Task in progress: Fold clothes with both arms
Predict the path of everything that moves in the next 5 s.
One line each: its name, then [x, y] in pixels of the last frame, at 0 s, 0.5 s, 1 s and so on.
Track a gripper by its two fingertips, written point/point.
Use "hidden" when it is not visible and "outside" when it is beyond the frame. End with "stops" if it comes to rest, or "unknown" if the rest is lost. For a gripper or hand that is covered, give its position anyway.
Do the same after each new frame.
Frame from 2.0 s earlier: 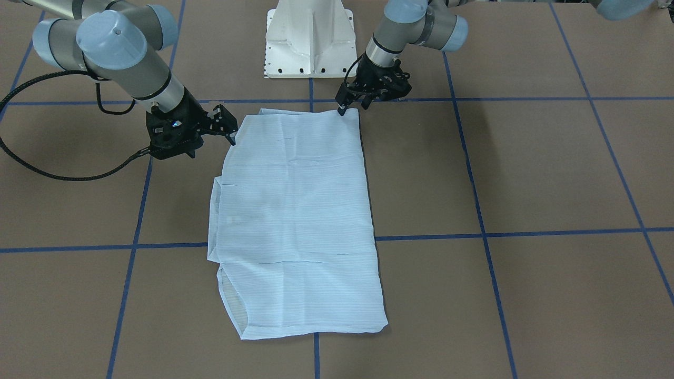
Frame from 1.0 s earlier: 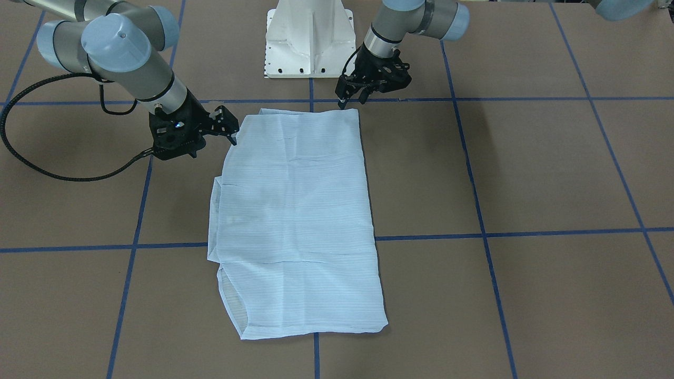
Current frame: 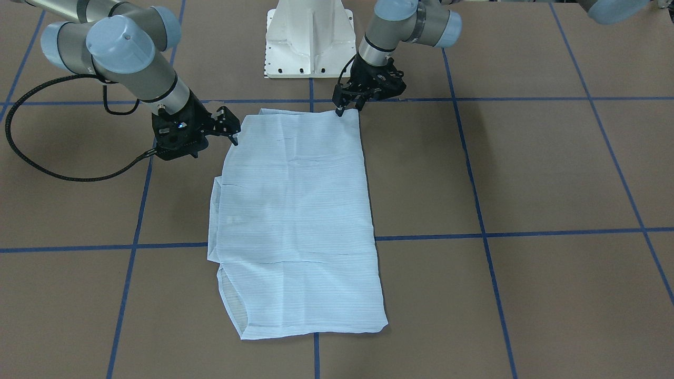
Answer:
robot's right gripper: [235, 144]/[199, 155] [235, 144]/[198, 156] [235, 144]/[198, 155] [235, 144]/[198, 155] [235, 144]/[199, 155] [238, 142]/[202, 152] [266, 128]/[232, 128] [279, 116]/[251, 106] [278, 118]/[253, 104] stops

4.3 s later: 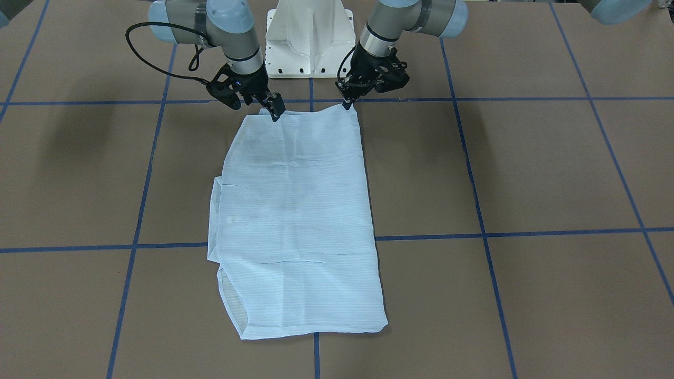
light blue shirt: [296, 224] [296, 224] [296, 224] [296, 224] [296, 222] [299, 215] [301, 207] [305, 173] [308, 145] [310, 154] [311, 167]
robot's left gripper: [346, 109]/[345, 109] [346, 109]/[346, 110] [346, 110]/[346, 110] [346, 110]/[346, 110] [346, 110]/[346, 110] [346, 108]/[346, 108] [350, 88]/[350, 89] [351, 65]/[350, 65] [359, 27]/[359, 27] [356, 37]/[356, 37] [365, 79]/[365, 79]
robot's right gripper: [276, 120]/[251, 105] [275, 121]/[252, 107] [275, 122]/[257, 112] [275, 122]/[260, 114] [268, 119]/[268, 118] [269, 117]/[269, 117] [276, 101]/[275, 101] [277, 68]/[276, 68] [265, 41]/[264, 40] [273, 69]/[272, 68] [262, 118]/[262, 118]

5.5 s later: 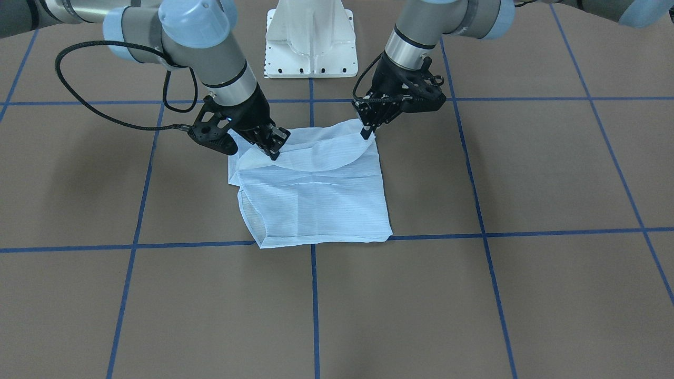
robot's left gripper: [365, 138]/[365, 138] [374, 184]/[373, 184] [371, 208]/[371, 208] [371, 208]/[370, 208] [378, 208]/[369, 210] [403, 206]/[373, 212] [458, 201]/[425, 204] [555, 201]/[513, 201] outside/[642, 175] outside outside
robot's right gripper: [275, 157]/[275, 157] [277, 181]/[277, 181] [280, 200]/[280, 200] [280, 212]/[279, 212] [292, 226]/[266, 216] [298, 228]/[263, 216] [234, 235]/[193, 228] [84, 245]/[30, 249] outside outside outside

